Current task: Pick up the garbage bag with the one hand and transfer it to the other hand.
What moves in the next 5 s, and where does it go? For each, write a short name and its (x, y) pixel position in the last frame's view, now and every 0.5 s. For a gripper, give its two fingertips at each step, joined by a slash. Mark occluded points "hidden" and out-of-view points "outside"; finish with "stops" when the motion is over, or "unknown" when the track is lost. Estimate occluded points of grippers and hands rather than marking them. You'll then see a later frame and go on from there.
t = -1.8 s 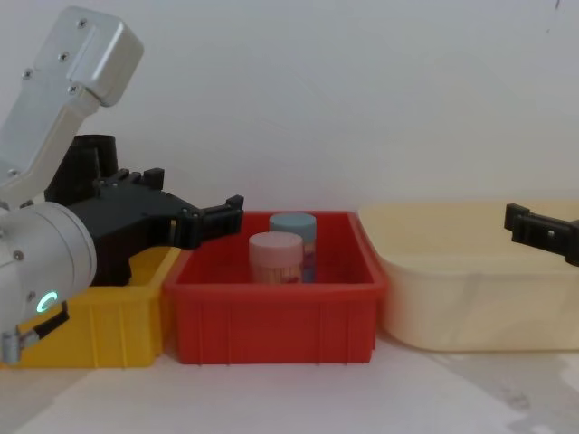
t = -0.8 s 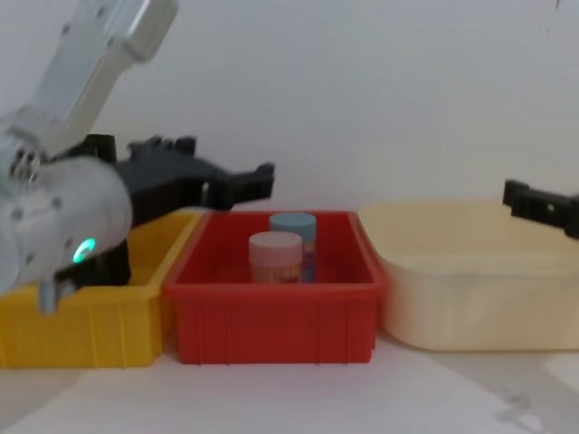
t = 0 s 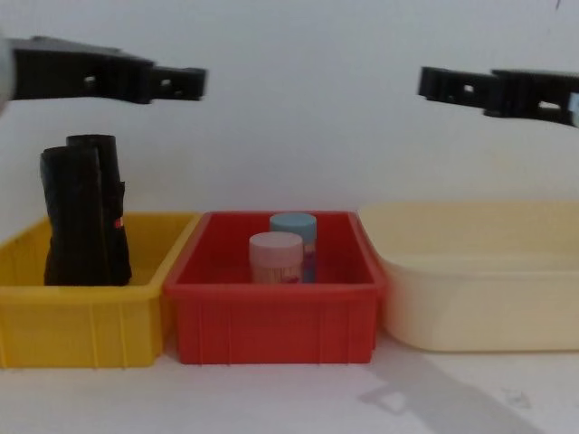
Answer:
left gripper: (203, 84)/(145, 76) (90, 94)/(69, 92) (60, 108)/(67, 104) (60, 144)/(71, 139) (59, 168)/(73, 162) (75, 177)/(78, 170) (103, 185)/(80, 175) (114, 184)/(80, 174) (123, 184)/(80, 174) stops
right gripper: (423, 81)/(431, 86) (321, 75)/(327, 79) (244, 102)/(252, 102) (215, 138)/(226, 136) (217, 155)/(229, 151) (234, 168)/(246, 164) (250, 193)/(263, 188) (245, 209)/(260, 203) (241, 224)/(257, 217) (236, 240)/(254, 232) (233, 253)/(254, 243)

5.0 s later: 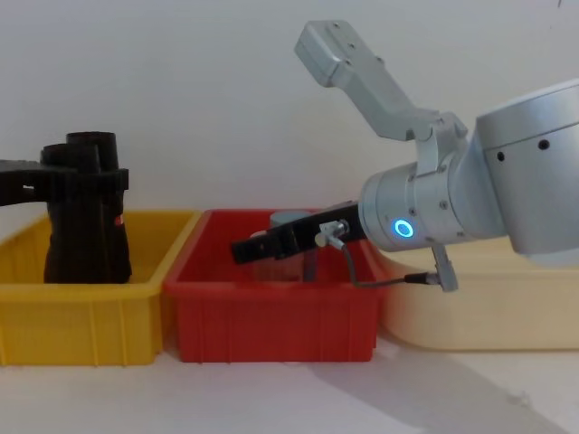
black garbage bag roll: (76, 227) (76, 227) (76, 227) (79, 225) (79, 225) (79, 225) (113, 164) (148, 102) (221, 63) (318, 51) (375, 46)
pink-lidded toothpick jar: (277, 277) (277, 277) (277, 277) (277, 277) (277, 277) (277, 277) (330, 209) (382, 141) (465, 101) (547, 135) (570, 204)
left gripper: (125, 184)/(80, 174) (125, 184)/(80, 174) (122, 184)/(81, 174) (105, 183)/(89, 176) (103, 183)/(90, 177) (103, 182)/(90, 177) (136, 111)/(121, 110) (168, 40)/(152, 42) (239, 3)/(222, 5) (333, 0)/(317, 0) (389, 0)/(373, 0)
right gripper: (233, 253)/(254, 243) (233, 257)/(253, 246) (236, 260)/(254, 250) (244, 259)/(252, 253) (244, 259)/(252, 253) (244, 259)/(252, 253) (298, 188)/(306, 183) (352, 116)/(360, 113) (435, 75)/(443, 73) (522, 78)/(535, 76) (548, 94)/(567, 91)

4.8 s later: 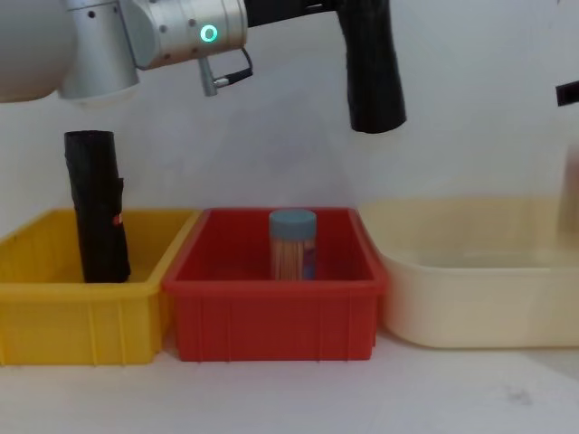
black garbage bag roll: (370, 47) (382, 46) (394, 44) (404, 43) (404, 43) (404, 43) (401, 44) (396, 45) (394, 46) (387, 47) (400, 48)
pink-lidded toothpick jar: (577, 197) (558, 216) (540, 234) (525, 249) stops
left gripper: (385, 0)/(368, 0) (397, 0)/(380, 0) (409, 0)/(393, 0) (419, 0)/(403, 0) (420, 0)/(403, 0) (420, 0)/(404, 0) (419, 0)/(403, 0) (419, 0)/(403, 0) (419, 0)/(402, 0) (419, 0)/(400, 0) (426, 0)/(390, 0)
right gripper: (559, 96)/(577, 92) (532, 92)/(548, 90) (505, 87)/(518, 87) (473, 83)/(482, 84) (416, 78)/(428, 79) (394, 64)/(387, 67) (385, 51)/(362, 57) (378, 44)/(350, 50) (377, 41)/(350, 46) (371, 40)/(353, 44) (382, 39)/(367, 42)

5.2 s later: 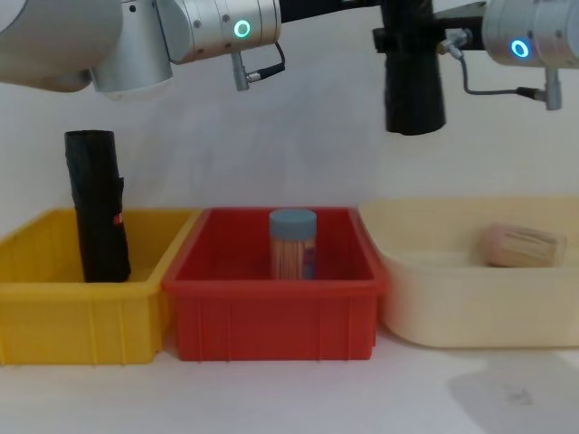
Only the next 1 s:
black garbage bag roll: (410, 49) (485, 50) (554, 230)
right gripper: (390, 38)/(375, 41) (464, 42)/(450, 46) (552, 61)/(527, 68)

